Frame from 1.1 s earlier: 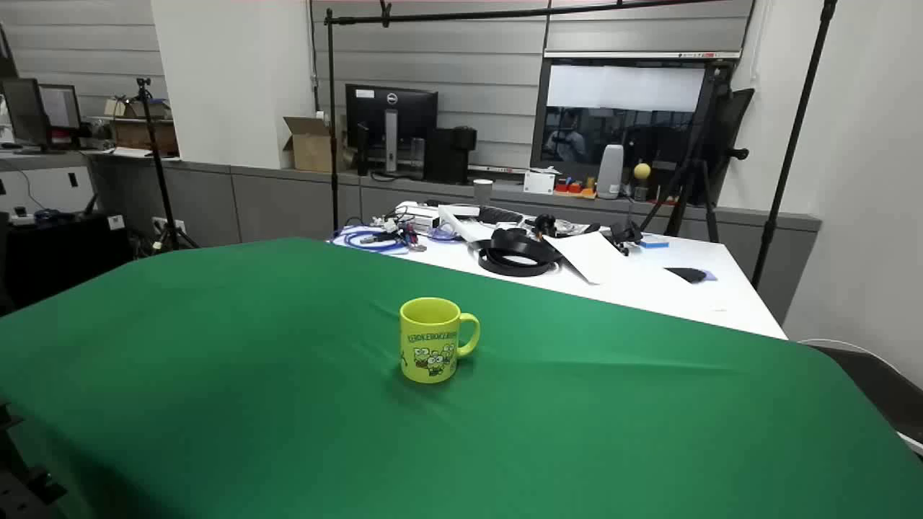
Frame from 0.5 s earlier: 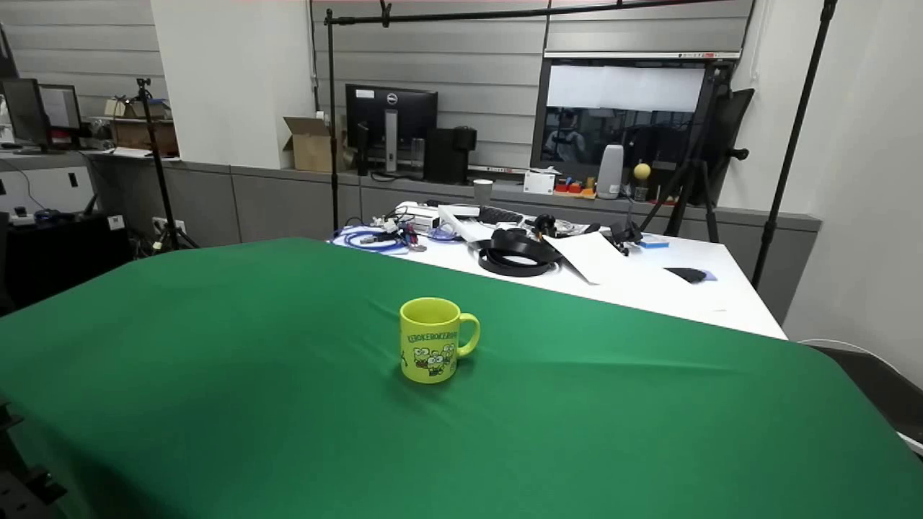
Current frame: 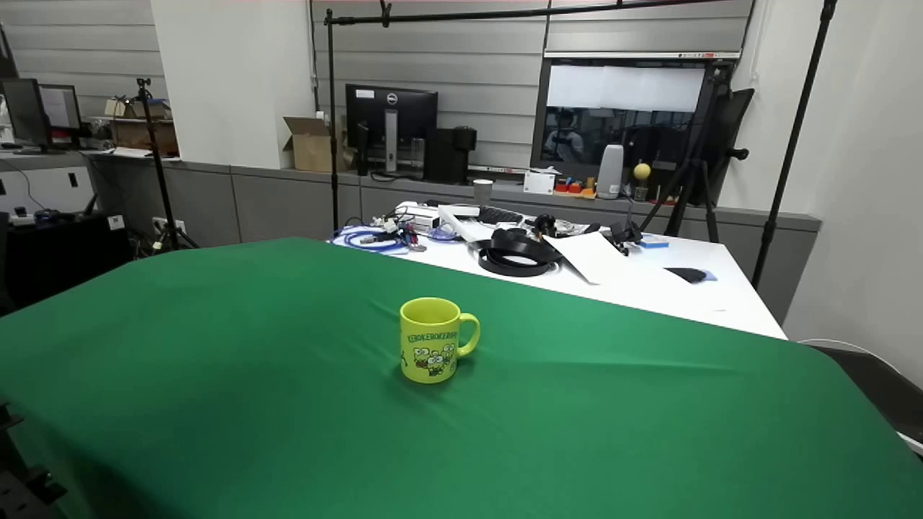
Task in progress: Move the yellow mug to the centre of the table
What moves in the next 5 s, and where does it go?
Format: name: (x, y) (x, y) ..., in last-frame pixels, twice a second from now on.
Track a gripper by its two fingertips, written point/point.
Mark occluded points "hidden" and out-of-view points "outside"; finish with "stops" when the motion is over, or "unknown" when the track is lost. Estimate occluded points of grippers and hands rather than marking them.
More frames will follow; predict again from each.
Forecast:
yellow mug: (434, 340) (434, 340) (434, 340) (434, 340) (434, 340) (434, 340) (434, 340) (434, 340) (433, 339) (417, 326) (406, 320)
black robot gripper: outside outside outside (334, 245)/(419, 252) (361, 288)/(436, 292) (378, 309)/(444, 309) (383, 314)/(436, 315) (393, 321)/(419, 321) (398, 321)/(409, 319) (382, 307)/(392, 306) (366, 295)/(388, 295)

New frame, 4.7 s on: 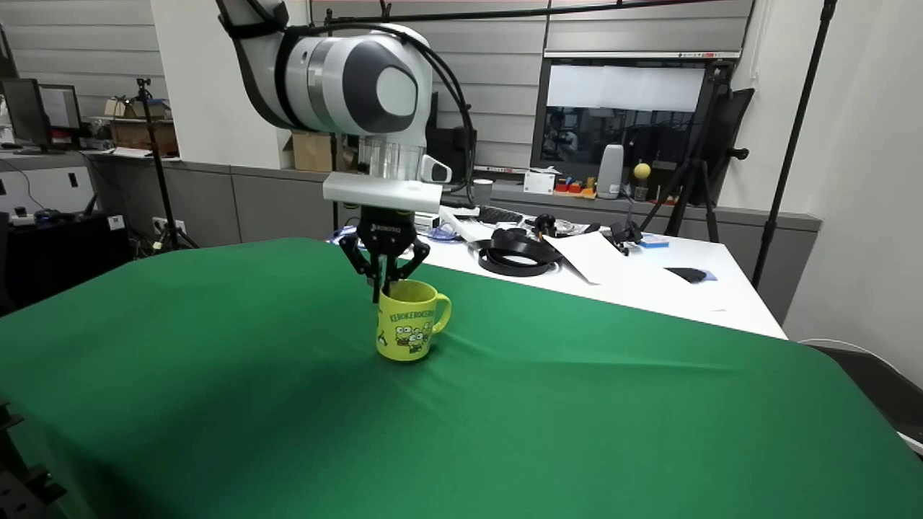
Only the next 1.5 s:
black robot gripper: (375, 301)/(385, 300) (362, 291)/(390, 293) (348, 282)/(394, 285) (336, 272)/(398, 278)

